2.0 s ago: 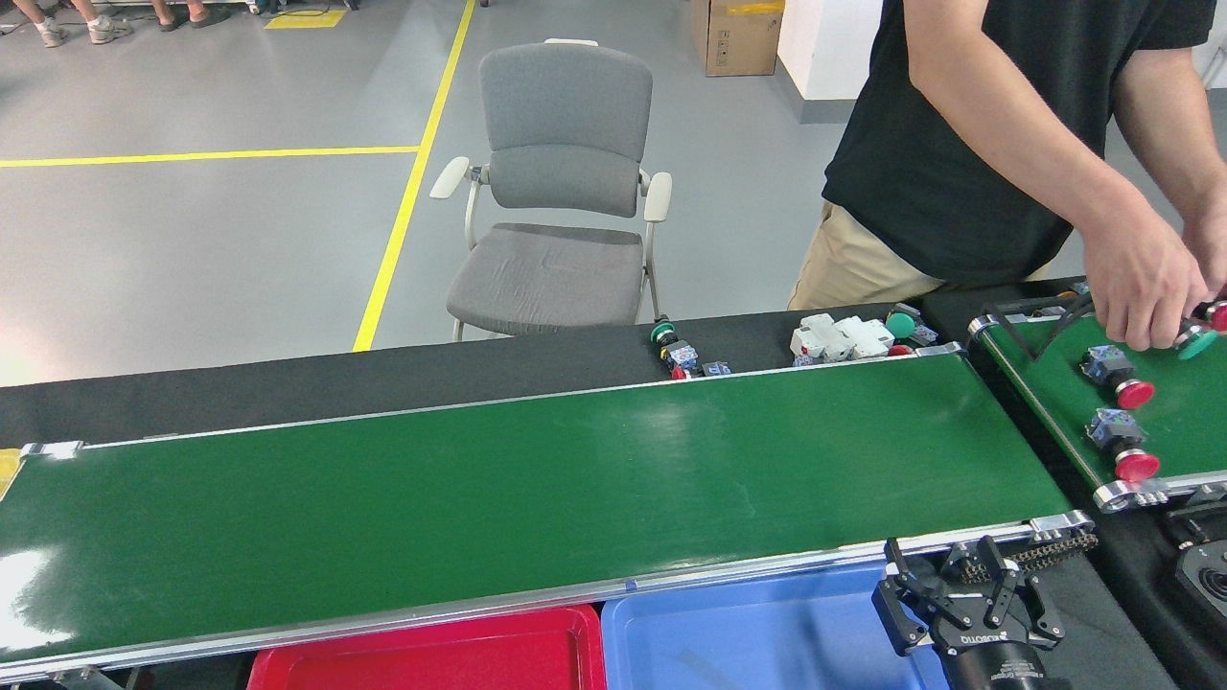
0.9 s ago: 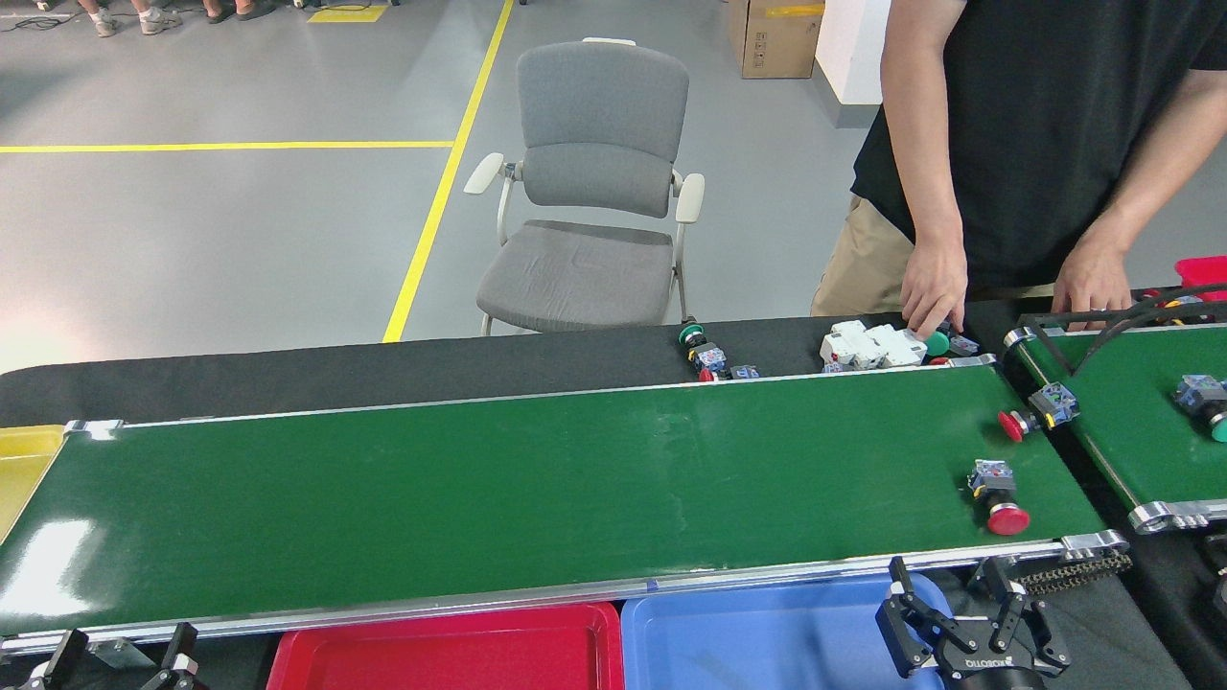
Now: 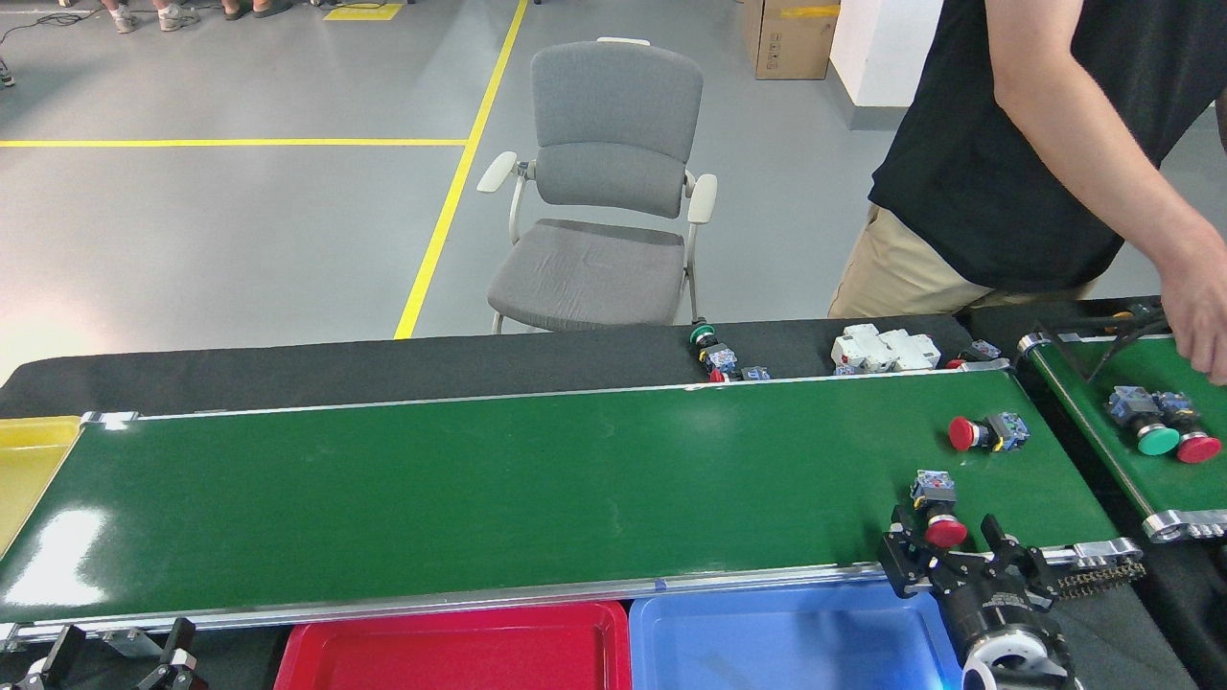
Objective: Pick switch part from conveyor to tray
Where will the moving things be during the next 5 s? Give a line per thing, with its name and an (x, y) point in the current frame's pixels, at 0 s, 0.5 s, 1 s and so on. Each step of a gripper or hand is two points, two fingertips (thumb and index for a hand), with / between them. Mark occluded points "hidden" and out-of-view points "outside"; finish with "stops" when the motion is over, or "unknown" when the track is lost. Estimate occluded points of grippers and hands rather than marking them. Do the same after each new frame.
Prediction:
red push-button switch: (938, 508) (906, 505) (872, 479) hidden hidden hidden hidden hidden hidden hidden hidden
red push-button switch: (987, 433) (954, 437) (917, 440) (878, 442) (835, 443) (802, 445) (774, 450) (740, 452) (708, 454) (653, 457) (595, 459)
green push-button switch: (1143, 420) (1053, 439) (990, 442) (951, 444) (908, 445) (877, 449) (849, 454) (815, 456) (786, 458) (590, 558) hidden
red push-button switch: (1185, 426) (1134, 430) (1039, 456) (1009, 462) (969, 464) (938, 469) (910, 475) (881, 462) (855, 450) (815, 450) (762, 449)
green push-button switch: hidden (1213, 434) (1163, 450) (1078, 466) (1012, 471) (976, 477) (948, 484) (918, 487) (888, 485) (845, 485) (791, 484)
green push-button switch: hidden hidden (1212, 402) (1183, 411) (1135, 412) (1080, 424) (1014, 453) (976, 459) (946, 463) (904, 464) (851, 461)
red push-button switch: hidden hidden hidden hidden hidden (1218, 442) (1204, 465) (1135, 487) (1060, 496) (1009, 496) (953, 491)
yellow push-button switch: hidden hidden hidden (1095, 272) hidden hidden (1221, 408) (1197, 421) (1166, 427) (1079, 446) (1012, 449)
white circuit breaker: (907, 351) (909, 351) (909, 351) (909, 351) (903, 350) (951, 344) (1191, 310) hidden hidden (1200, 441) (1161, 433)
white circuit breaker with red lever: (863, 349) (865, 349) (865, 349) (865, 349) (859, 348) (876, 343) (954, 310) (1130, 287) hidden hidden hidden
hand on the left: (1215, 355)/(1219, 381) (1068, 315)/(1045, 336) (1051, 331)/(1040, 360) (1177, 334)/(1178, 363) (1024, 288)/(1013, 321) (930, 300)/(899, 332) (1191, 297)/(1184, 333) (1202, 258)/(1204, 317) (1140, 298)/(1132, 324) (1192, 327)/(1192, 350) (1206, 295)/(1194, 313)
hand on the right: outside (1205, 248)/(1221, 261) (1105, 301)/(1148, 320) (1082, 264)/(1127, 306) outside outside (968, 274)/(972, 324) (1128, 261)/(1154, 290) (1194, 272)/(1216, 297) outside outside
robot's left gripper: (87, 629)/(188, 625) (87, 622)/(188, 617) (87, 625)/(187, 620) (89, 628)/(189, 623) (101, 634)/(199, 633) (91, 631)/(193, 633) (96, 614)/(197, 616) (98, 610)/(198, 613) (97, 603)/(197, 605) (99, 602)/(198, 604) (169, 590)/(259, 605)
robot's right gripper: (989, 525)/(906, 516) (914, 499)/(910, 500) (768, 475)/(753, 486) (594, 576)/(548, 663) (929, 572)/(865, 580) (997, 577)/(920, 567) (885, 507)/(811, 506) (856, 471)/(785, 471) (791, 443)/(790, 443) (610, 496)/(577, 523) (592, 543)/(530, 609)

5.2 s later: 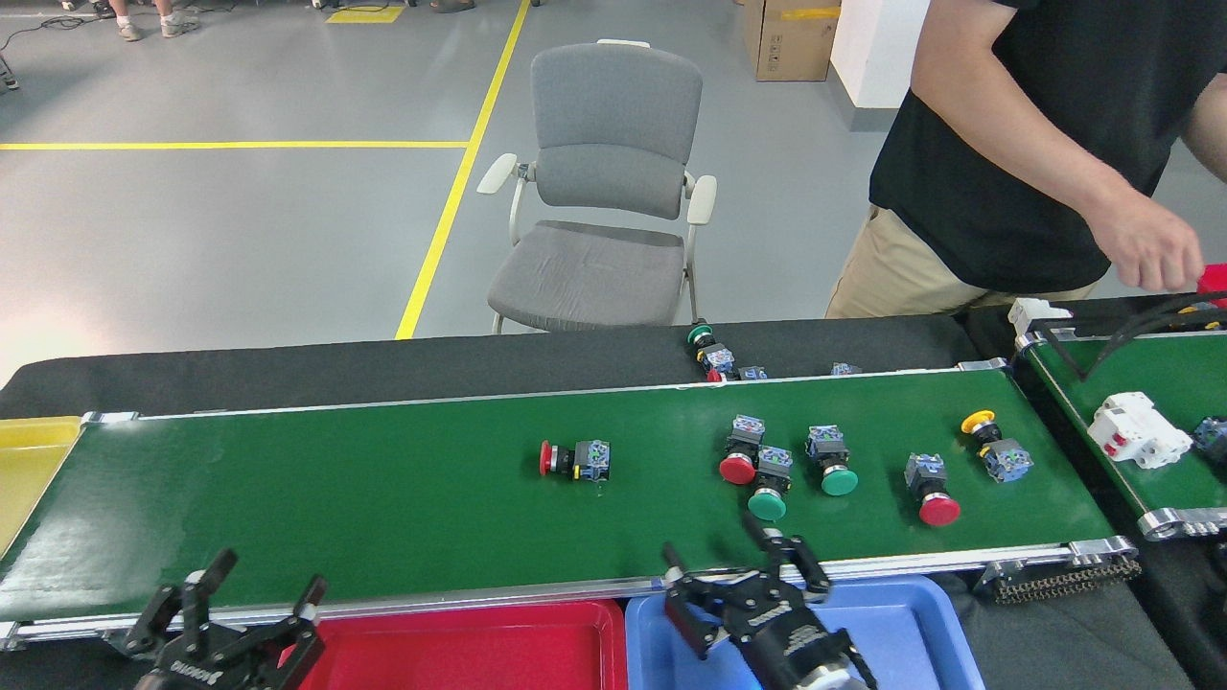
red push-button switch: hidden hidden hidden hidden hidden hidden hidden (421, 681) (426, 678) (415, 678) (381, 686)
red push-button switch: (575, 460) (525, 465) (500, 463) (478, 462) (453, 469) (448, 548) (489, 677) (528, 685) (532, 682) (521, 683) (493, 686)
red push-button switch: (742, 448) (692, 450) (668, 453) (645, 451) (605, 450) (562, 453) (536, 454) (514, 451) (482, 449) (428, 453) (349, 468)
green push-button switch: (771, 483) (721, 484) (694, 486) (677, 487) (602, 557) (525, 634) hidden hidden hidden hidden hidden
green push-button switch: (830, 460) (782, 459) (758, 464) (732, 461) (692, 459) (650, 461) (624, 465) (601, 465) (566, 464) (511, 465) (433, 478)
red push-button switch: (932, 489) (880, 488) (854, 494) (824, 499) (780, 499) (736, 500) (708, 506) (682, 509) (644, 508) (586, 509) (508, 516)
yellow push-button switch: (995, 447) (946, 444) (925, 452) (898, 458) (856, 458) (814, 459) (790, 467) (770, 471) (738, 471) (691, 477) (553, 569)
white circuit breaker: (1139, 429) (1063, 434) (1040, 452) (1016, 465) (974, 465) (931, 465) (908, 474) (888, 482) (853, 484) (797, 480) (718, 471)
red push-button switch: (1217, 445) (1168, 447) (1123, 473) (1087, 493) (1044, 494) (1000, 493) (978, 505) (958, 517) (920, 519) (860, 514) (780, 502)
red push-button switch: hidden (1210, 431) (1203, 443) (1168, 459) (1102, 473) (1041, 486) (1023, 497) (1005, 510) (968, 514) (908, 506) (826, 492)
yellow push-button switch: hidden hidden hidden (1217, 443) (1188, 443) (1125, 457) (1071, 489) (1060, 505) (1025, 509) (965, 500) (880, 481)
green push-button switch: hidden hidden hidden hidden hidden hidden (1221, 422) (1211, 445) (1169, 459) (1041, 469) (954, 448)
red push-button switch: (736, 376) (727, 374) (741, 375) (754, 377) (749, 376) (790, 347) (876, 301) hidden hidden (1179, 461) (1035, 461)
green push-button switch: (846, 372) (836, 368) (850, 372) (864, 375) (858, 372) (946, 332) (1118, 268) hidden hidden hidden (1180, 406)
green push-button switch: (709, 349) (700, 347) (714, 348) (728, 350) (725, 350) (769, 315) (859, 257) hidden hidden hidden hidden
hand on the left: (1198, 272)/(1177, 288) (1210, 262)/(1193, 290) (1222, 285)/(1211, 315) (972, 287)/(954, 311) (778, 314)/(760, 333) (796, 332)/(781, 355) (884, 288)/(859, 316) outside (1218, 276)/(1208, 301) (1195, 297)/(1178, 324) (1160, 205)/(1149, 233)
hand on the right: outside (1167, 267)/(1205, 281) outside outside outside (933, 323)/(960, 338) (1083, 263)/(1127, 280) outside outside outside outside
robot's left gripper: (240, 555)/(322, 580) (405, 500)/(477, 537) (440, 461)/(508, 490) (445, 455)/(511, 480) (426, 456)/(485, 471) (452, 515)/(487, 535) (411, 627)/(477, 685) (233, 601)/(324, 618) (355, 505)/(429, 539) (388, 467)/(455, 493) (359, 479)/(375, 482)
robot's right gripper: (746, 520)/(674, 548) (854, 540)/(771, 538) (739, 497)/(660, 509) (699, 471)/(682, 474) (620, 488)/(618, 488) (570, 602)/(496, 672) (888, 582)/(799, 588) (869, 541)/(784, 542) (771, 476)/(702, 484) (707, 465)/(703, 466) (588, 537)/(518, 595)

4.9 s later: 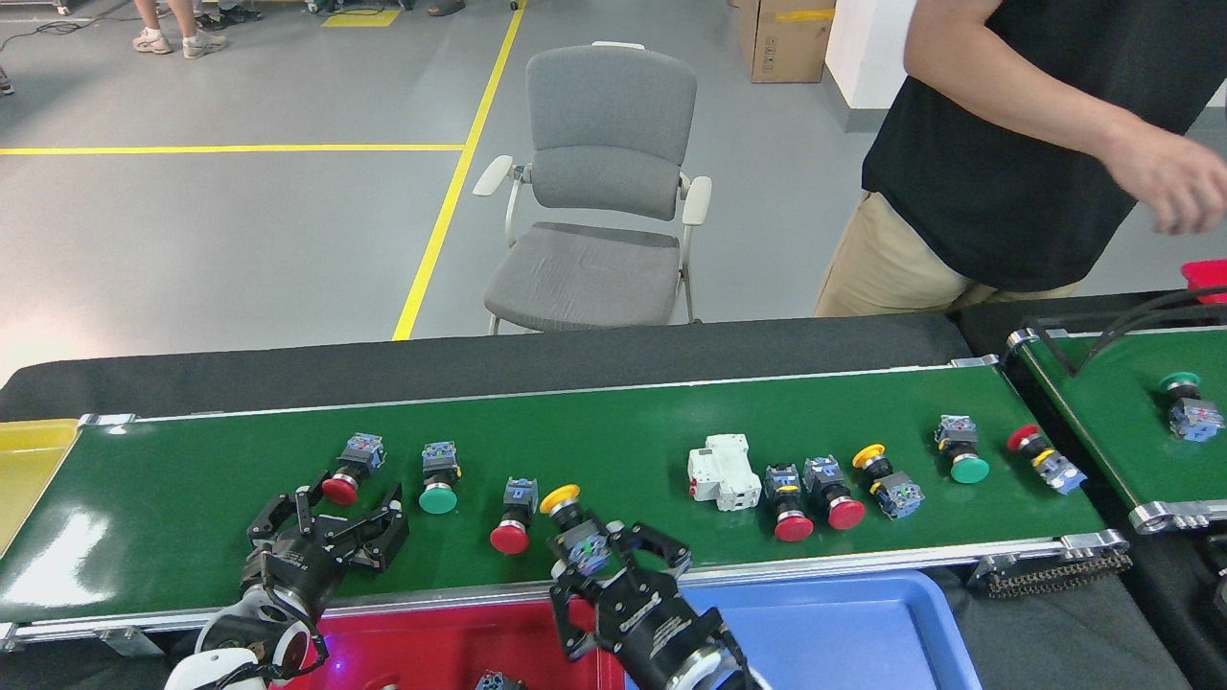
red push-button switch: (493, 686) hidden hidden (462, 677) (460, 677) (466, 671) (469, 669) (469, 658) (483, 630) stops
red push-button switch: (351, 468) (374, 553) (406, 652) hidden hidden (395, 686) (400, 685) (410, 685) (442, 683) stops
green push-button switch: (439, 477) (413, 484) (399, 487) (381, 482) (340, 482) (312, 476) (280, 472) (233, 475) (190, 478) (140, 484) (106, 482)
red push-button switch: (514, 516) (475, 519) (444, 519) (423, 514) (381, 515) (349, 509) (326, 510) (335, 561) (396, 652) stops
yellow push-button switch: (577, 531) (511, 647) (520, 654) (536, 652) stops
white circuit breaker: (725, 471) (686, 475) (660, 480) (640, 483) (596, 482) (565, 477) (532, 472) (486, 474) (442, 477) (395, 481) (359, 480)
red push-button switch: (786, 502) (749, 507) (720, 513) (699, 517) (655, 509) (627, 485) (604, 497) (571, 525) hidden hidden hidden
red push-button switch: (832, 493) (796, 496) (769, 504) (749, 509) (700, 493) (653, 454) (618, 435) (580, 430) (539, 432) (493, 435) (459, 435)
yellow push-button switch: (886, 481) (852, 485) (827, 494) (808, 502) (764, 500) (739, 496) (712, 491) (666, 491) (625, 493) (578, 495) (541, 494)
green push-button switch: (960, 448) (928, 453) (907, 462) (892, 471) (851, 471) (818, 472) (784, 473) (739, 473) (696, 474) (650, 475) (613, 475)
red push-button switch: (1045, 458) (1001, 473) (982, 484) (967, 496) (924, 496) (890, 498) (854, 499) (808, 499) (765, 500) (718, 500) (680, 500)
green push-button switch: (1189, 406) (1143, 411) (1103, 428) (1055, 454) (1014, 454) (984, 458) (950, 460) (906, 459) (865, 460) (818, 458) (782, 458)
green push-button switch: hidden hidden (1219, 433) (1210, 456) (1145, 470) (1059, 497) (1028, 501) (982, 499) (940, 500) (892, 498) (854, 498)
white circuit breaker with red lever: hidden hidden hidden hidden hidden (1209, 461) (1159, 477) (1081, 487) (1035, 490) (986, 487) (948, 489)
hand on the left: (1223, 197)/(1212, 226) (961, 225)/(949, 249) (889, 240)/(877, 257) (946, 250)/(932, 260) (924, 228)/(910, 238) (994, 165)/(980, 179) (1013, 68)/(1001, 88) (1034, 30)/(1018, 56) (1037, 45)/(1018, 65) (991, 83)/(979, 109) (1009, 29)/(1022, 71)
hand on the right: outside outside (1078, 268)/(1094, 277) (1101, 232)/(1102, 243) (1117, 216)/(1097, 244) (1173, 224)/(1171, 245) outside outside outside (1219, 131)/(1205, 151) (1223, 78)/(1211, 97)
robot's left gripper: (353, 478)/(387, 484) (373, 507)/(377, 508) (360, 669)/outside (223, 631)/(313, 645) (264, 538)/(348, 556) (318, 493)/(392, 513) (316, 501)/(335, 504) (317, 576)/(379, 606) (255, 608)/(335, 640) (184, 624)/(275, 635) (289, 517)/(372, 526)
robot's right gripper: (602, 517)/(549, 555) (593, 559)/(522, 625) (864, 575)/(778, 581) (790, 552)/(707, 569) (732, 527)/(654, 549) (674, 477)/(617, 496) (634, 469)/(632, 469) (589, 576)/(515, 637) (742, 560)/(654, 584) (882, 578)/(789, 567) (754, 512)/(673, 529)

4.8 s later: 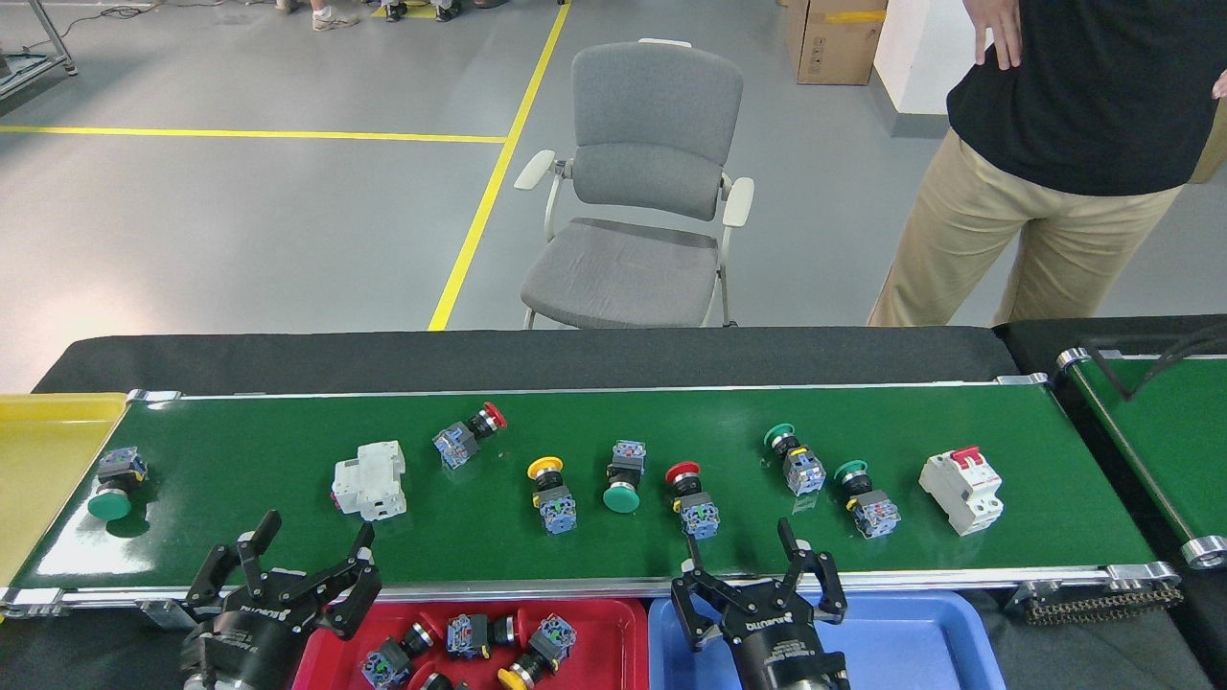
green push-button switch: (117, 483) (83, 479) (9, 516) (4, 519) (6, 517) (18, 507) (29, 498) (24, 501) (3, 524) (7, 516) (15, 508)
white circuit breaker: (370, 481) (334, 477) (282, 475) (275, 483) (378, 523) (588, 604) (697, 655) (696, 664) (704, 675) (728, 688) (731, 688)
red push-button switch: (470, 435) (434, 433) (380, 441) (336, 446) (300, 447) (280, 441) (257, 436) (218, 439) (143, 457) (116, 453) (85, 452)
yellow push-button switch: (552, 495) (514, 493) (458, 498) (415, 501) (378, 502) (353, 498) (326, 494) (284, 495) (209, 513) (179, 509) (146, 507)
green push-button switch: (625, 475) (585, 474) (531, 477) (490, 480) (455, 481) (430, 478) (403, 474) (362, 476) (290, 490) (260, 488) (226, 487)
red push-button switch: (692, 500) (652, 498) (591, 508) (562, 633) (554, 688) (564, 687) hidden hidden hidden hidden (567, 688)
green push-button switch: (794, 458) (756, 458) (702, 456) (661, 459) (627, 461) (603, 461) (576, 460) (535, 462) (468, 470) (438, 469) (405, 468)
green push-button switch: (867, 498) (825, 498) (769, 495) (728, 497) (692, 499) (666, 501) (636, 501) (594, 501) (525, 508) (493, 508) (457, 508)
white circuit breaker with red lever: (960, 489) (921, 489) (863, 483) (822, 486) (786, 489) (761, 493) (732, 494) (778, 484) (937, 544) (877, 674) (875, 683)
hand on the left: (1005, 29)/(1014, 67) (1019, 31)/(1039, 80) (994, 27)/(1013, 79) (988, 24)/(1008, 77) (993, 24)/(1014, 77) (1018, 28)/(1039, 80) (1038, 32)/(1059, 83) (1033, 31)/(1055, 82) (992, 23)/(1013, 73) (1005, 25)/(1026, 75) (1014, 26)/(1035, 76)
hand on the right: (1223, 77)/(1214, 94) (1221, 80)/(1206, 103) (1205, 55)/(1173, 96) (1200, 48)/(1166, 93) (1205, 48)/(1170, 93) (1218, 72)/(1199, 99) outside outside (1202, 43)/(1168, 90) (1213, 53)/(1184, 91) (1216, 69)/(1197, 94)
robot's left gripper: (283, 519)/(368, 532) (295, 497)/(375, 499) (256, 487)/(317, 480) (268, 490)/(274, 490) (314, 540)/(320, 541) (598, 643)/(603, 650) (671, 667)/(678, 676) outside (663, 687)/outside (575, 617)/(643, 682) (171, 604)/(264, 617)
robot's right gripper: (783, 525)/(699, 538) (680, 481)/(629, 494) (599, 495)/(598, 496) (556, 593)/(494, 675) (886, 598)/(800, 602) (886, 545)/(798, 546) (750, 507)/(710, 516) (772, 500)/(771, 500) (1014, 553)/(947, 591) (1071, 615)/(992, 625) (1200, 639)/(1094, 611)

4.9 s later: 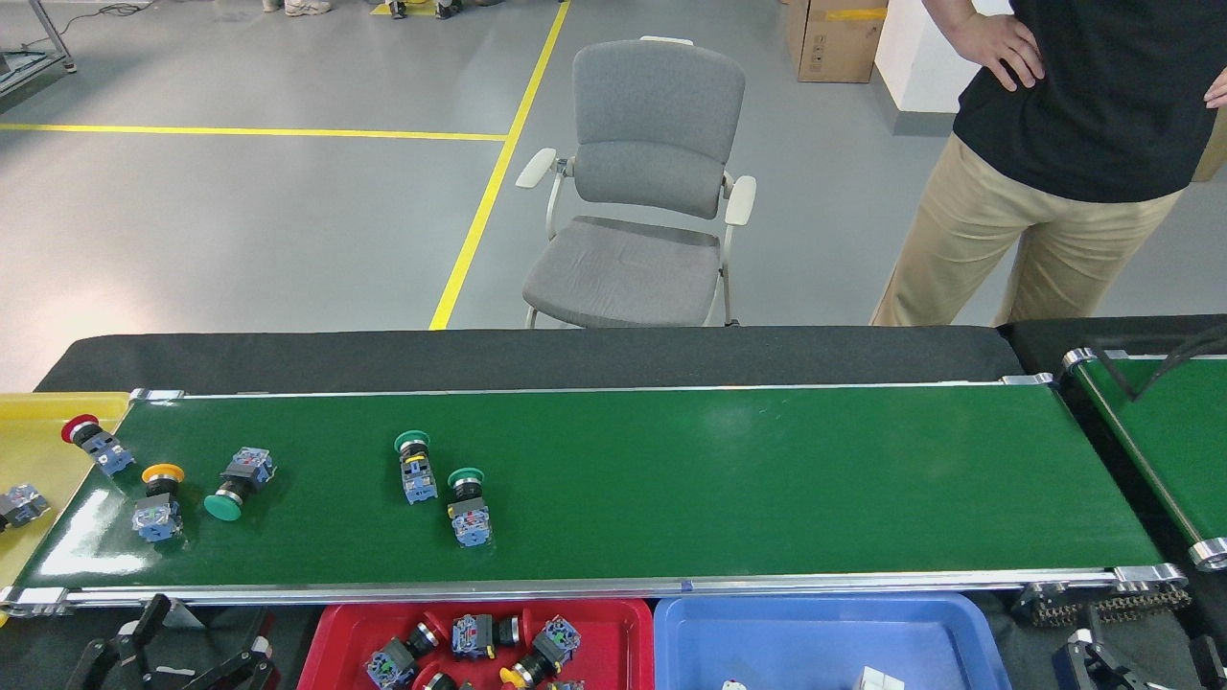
red push-button switch: (485, 634) (456, 645) (434, 655) (422, 660) (420, 660) (424, 659) stops
red push-button switch: (403, 654) (375, 664) (357, 672) (345, 677) (344, 677) (347, 677) stops
yellow push-button switch: (543, 654) (517, 659) (497, 663) (487, 666) (486, 666) (488, 665) stops
white circuit breaker: (734, 688) (713, 686) (697, 684) (686, 683) (684, 682) (687, 684) stops
red push-button switch: (98, 445) (11, 497) hidden hidden hidden hidden hidden hidden hidden hidden hidden
yellow push-button switch: (159, 502) (67, 535) hidden hidden hidden hidden hidden hidden hidden hidden hidden
green push-button switch: (238, 483) (153, 510) (67, 539) (19, 548) hidden hidden hidden hidden hidden hidden hidden
green push-button switch: (416, 466) (336, 482) (262, 503) (202, 517) (167, 523) (202, 566) (263, 667) hidden hidden hidden hidden
green push-button switch: (468, 506) (392, 520) (315, 540) (271, 535) (235, 534) (234, 556) (224, 577) (183, 578) (134, 585) (79, 594) (61, 589)
white circuit breaker with red lever: (880, 684) (847, 677) (823, 671) (811, 668) (807, 666) (811, 666) (821, 671) stops
hand on the left: (1022, 27)/(1043, 77) (968, 21)/(987, 69) (916, 16)/(937, 62) (890, 8)/(910, 51) (829, 5)/(847, 46) (743, 1)/(761, 34) (698, 0)/(715, 27) (704, 0)/(721, 28) stops
hand on the right: (1223, 73)/(1206, 96) (1172, 44)/(1141, 85) (1109, 35)/(1083, 75) (1074, 23)/(1050, 63) (1004, 24)/(982, 58) (907, 10)/(891, 34) (857, 0)/(842, 21) stops
robot's left gripper: (173, 602)/(267, 614) (209, 568)/(296, 583) (195, 548)/(278, 552) (154, 548)/(238, 544) (155, 528)/(172, 526) (210, 551)/(219, 552) outside outside (54, 674)/(155, 667) (10, 618)/(110, 603) (42, 592)/(69, 586)
robot's right gripper: (1199, 642)/(1093, 613) (1103, 567)/(1007, 556) (1003, 535)/(918, 536) (941, 519)/(860, 524) (920, 523)/(840, 530) (924, 538)/(843, 544) (940, 546)/(858, 550) (948, 565)/(866, 567) stops

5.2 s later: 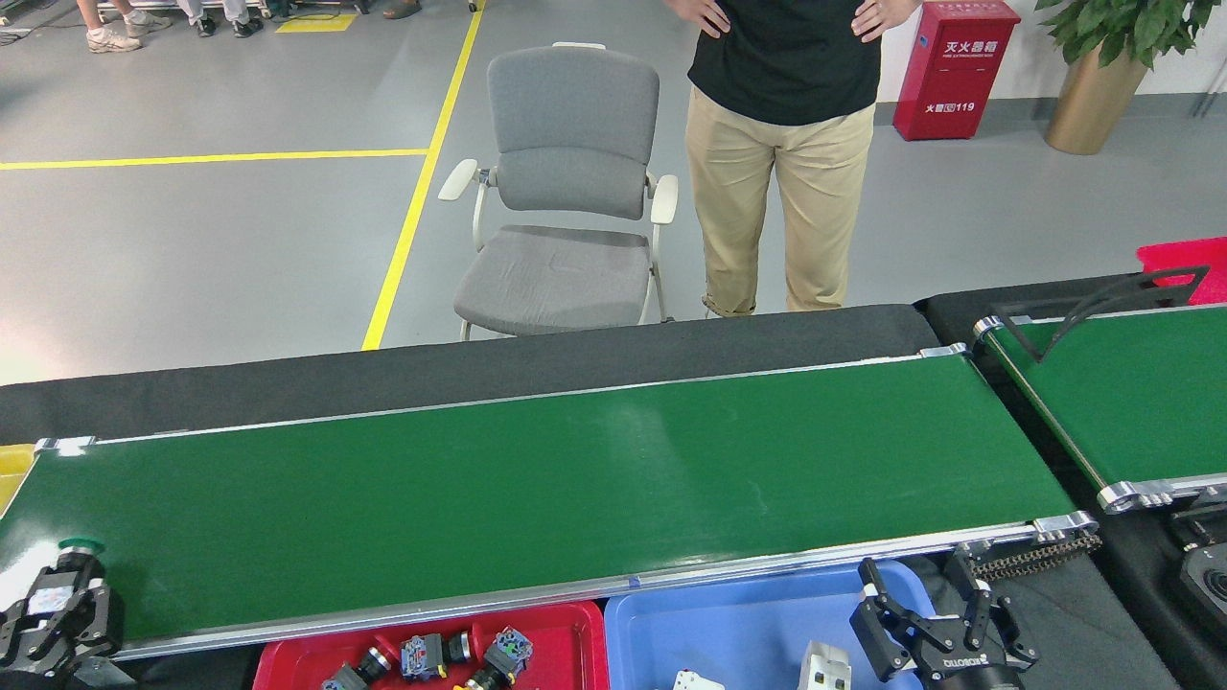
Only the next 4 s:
red push-button switch: (435, 654) (441, 654) (441, 654) (453, 648) (464, 642) (464, 642) (481, 636) (524, 621) (521, 621)
red push-button switch: hidden hidden hidden hidden (420, 688) (420, 688) (442, 685) (497, 677) (495, 677)
red push-button switch: (359, 671) (362, 671) (362, 671) (374, 666) (385, 661) (385, 661) (404, 652) (450, 627) (447, 629)
yellow push-button switch: (498, 663) (504, 661) (504, 661) (513, 659) (521, 657) (521, 657) (538, 654) (578, 646) (575, 646)
white circuit breaker: (698, 684) (702, 684) (702, 684) (710, 685) (717, 686) (717, 686) hidden (991, 307) hidden
green push-button switch: hidden hidden hidden hidden (10, 523) (10, 523) (43, 503) (127, 451) (123, 454)
green push-button switch: (63, 583) (341, 684) hidden hidden hidden hidden hidden (432, 677) (429, 677)
white circuit breaker with red lever: (824, 671) (830, 673) (830, 673) (843, 676) (855, 678) (855, 678) hidden (1143, 312) hidden
hand on the left: (711, 0)/(730, 29) (721, 0)/(740, 31) (717, 0)/(734, 33) (731, 15)/(748, 57) (720, 83)/(720, 117) (705, 357)/(681, 367) (814, 566)/(794, 594) (1055, 275)/(1046, 345) (1200, 291)/(1179, 326)
hand on the right: (868, 0)/(853, 25) (880, 0)/(865, 27) (876, 0)/(860, 25) (912, 18)/(887, 50) (928, 111)/(899, 145) (856, 395)/(859, 413) (873, 582)/(919, 579) (1130, 307)/(1176, 304) (1200, 291)/(1219, 318)
robot's left gripper: (70, 575)/(78, 573) (268, 681)/outside outside (95, 647)/(193, 646) (90, 644)/(189, 645) (93, 641)/(191, 643) (95, 619)/(193, 620) (194, 532)/(280, 548) (142, 588)/(232, 600)
robot's right gripper: (953, 563)/(871, 565) (968, 564)/(885, 564) (972, 560)/(888, 560) (978, 557)/(894, 559) (979, 563)/(894, 564) (991, 565)/(905, 565) (1000, 568)/(914, 566) (1073, 635)/(979, 622) (1074, 638)/(981, 624)

